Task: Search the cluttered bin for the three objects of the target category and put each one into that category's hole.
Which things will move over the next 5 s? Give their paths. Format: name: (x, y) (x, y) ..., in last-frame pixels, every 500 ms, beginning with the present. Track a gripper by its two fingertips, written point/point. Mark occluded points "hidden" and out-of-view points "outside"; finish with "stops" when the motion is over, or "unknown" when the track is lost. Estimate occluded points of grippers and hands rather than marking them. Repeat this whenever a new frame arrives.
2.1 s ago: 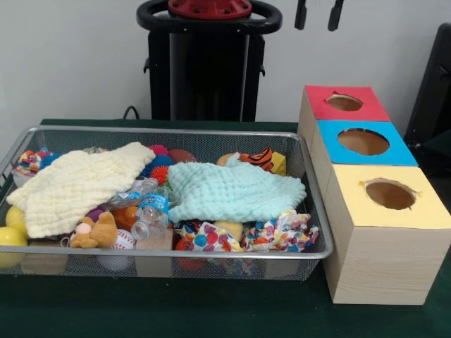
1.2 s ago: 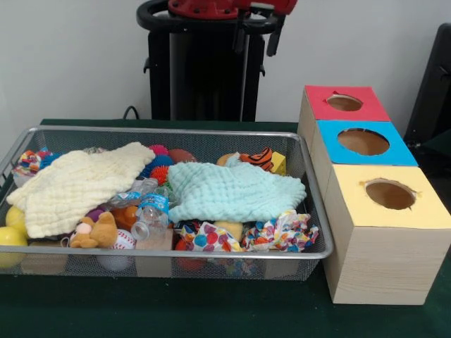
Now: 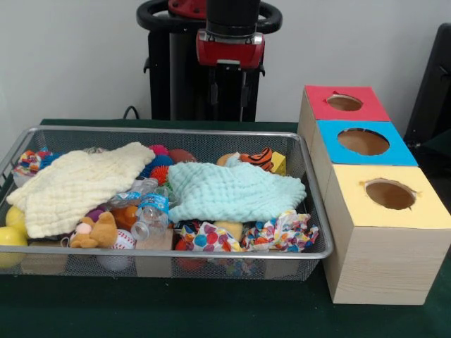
crushed clear plastic bottle with blue label: (152, 213) (152, 213) (152, 213) (152, 213) (152, 213) (152, 213) (151, 215) (149, 218) (146, 221) (146, 222) (150, 224)
gripper: (240, 102)/(217, 101) (227, 113)/(203, 112) (230, 118)/(205, 117) (247, 128)/(221, 127) (205, 165)/(178, 162) (166, 176)/(139, 173) (162, 186)/(136, 182) (147, 200)/(121, 196) (145, 205)/(118, 201) (145, 207)/(118, 205) (154, 212)/(127, 211)

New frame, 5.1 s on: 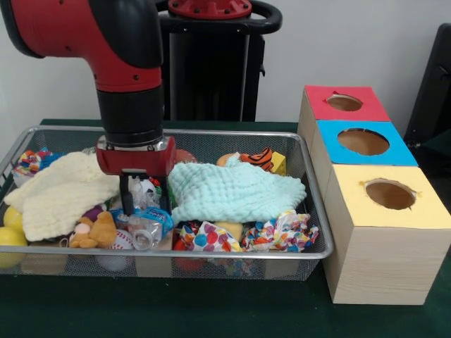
crushed clear plastic bottle with blue label: (151, 225) (152, 225) (152, 225) (153, 225) (166, 223) (178, 221) (183, 218) (187, 214) (192, 208) (197, 203) (203, 196)
mint green cloth: (235, 191) (235, 191) (235, 191) (235, 191) (238, 190) (241, 189) (242, 188) (243, 188) (246, 186) (247, 186) (249, 186)
gripper: (160, 216)/(133, 215) (162, 217)/(135, 217) (157, 217)/(140, 217) (158, 217)/(141, 217) (170, 216)/(153, 217) (183, 212)/(165, 213) (186, 209)/(168, 210) (191, 204)/(173, 205) (194, 199)/(176, 200) (199, 193)/(182, 194) (207, 184)/(190, 185)

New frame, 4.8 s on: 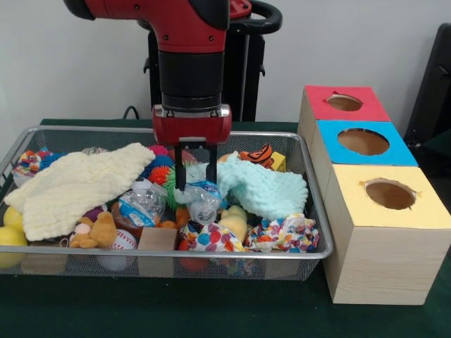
crushed clear plastic bottle with blue label: (202, 197) (206, 194) (197, 193) (194, 192) (197, 190) (195, 187) (198, 184) (206, 183) (215, 182) (223, 183) (249, 177)
mint green cloth: (249, 186) (251, 186) (249, 186) (248, 186) (249, 186) (248, 187) (246, 188) (238, 193) (235, 195) stops
gripper: (202, 189)/(184, 189) (208, 184)/(191, 185) (197, 186)/(179, 186) (197, 185)/(179, 186) (200, 182)/(183, 182) (198, 179)/(180, 179) (200, 178)/(181, 178) (207, 178)/(188, 178) (215, 176)/(196, 177) (224, 177)/(204, 178) (247, 172)/(228, 173)

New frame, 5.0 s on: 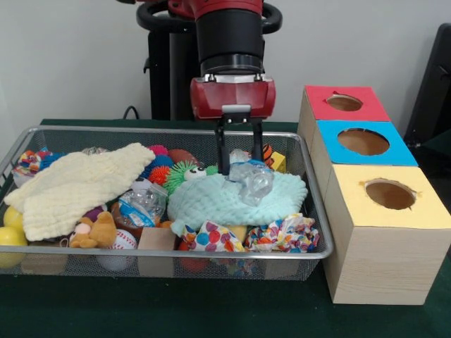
crushed clear plastic bottle with blue label: (249, 177) (278, 156) (288, 147) (289, 147) (293, 145) (301, 146) (312, 149) (326, 145) (336, 143) (351, 144) (367, 144)
gripper: (249, 171)/(229, 172) (279, 147)/(260, 148) (288, 140)/(268, 140) (289, 139)/(269, 140) (292, 136)/(272, 137) (302, 137)/(283, 138) (309, 142)/(291, 143) (324, 137)/(306, 138) (333, 133)/(315, 134) (345, 137)/(329, 140) (361, 137)/(346, 140)

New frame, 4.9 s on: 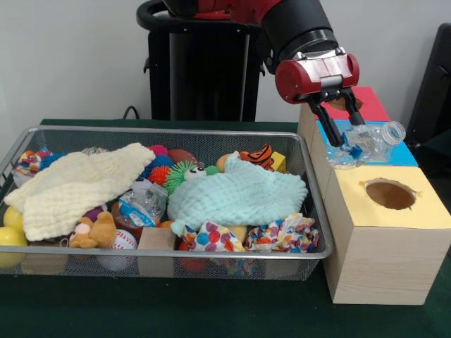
crushed clear plastic bottle with blue label: (364, 144) (380, 142) (391, 136) (388, 128) (388, 127) (396, 121) (397, 108) (398, 104) (398, 104) (393, 103) (391, 100)
gripper: (356, 137)/(341, 141) (373, 134)/(359, 138) (385, 129)/(371, 133) (383, 119)/(369, 124) (380, 120)/(367, 126) (390, 113)/(378, 119) (390, 100)/(380, 107) (391, 96)/(382, 103) (391, 97)/(382, 104) (388, 96)/(378, 103) (381, 93)/(371, 99)

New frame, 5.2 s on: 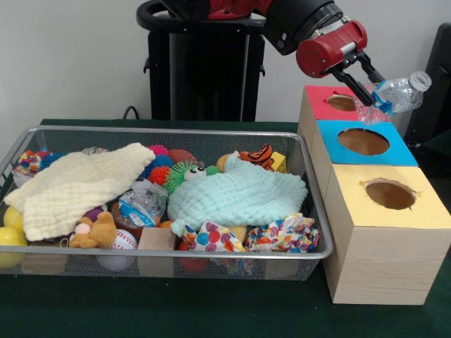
crushed clear plastic bottle with blue label: (392, 98) (403, 94) (408, 91) (408, 91) (408, 91) (409, 91) (410, 93) (409, 94) (403, 98) (394, 103) (388, 106)
gripper: (385, 91)/(376, 98) (394, 89)/(386, 96) (401, 84)/(394, 92) (402, 84)/(394, 91) (402, 84)/(394, 91) (402, 84)/(394, 91) (402, 86)/(395, 94) (402, 88)/(396, 95) (396, 92)/(390, 99) (387, 97)/(381, 105) (381, 100)/(374, 107)

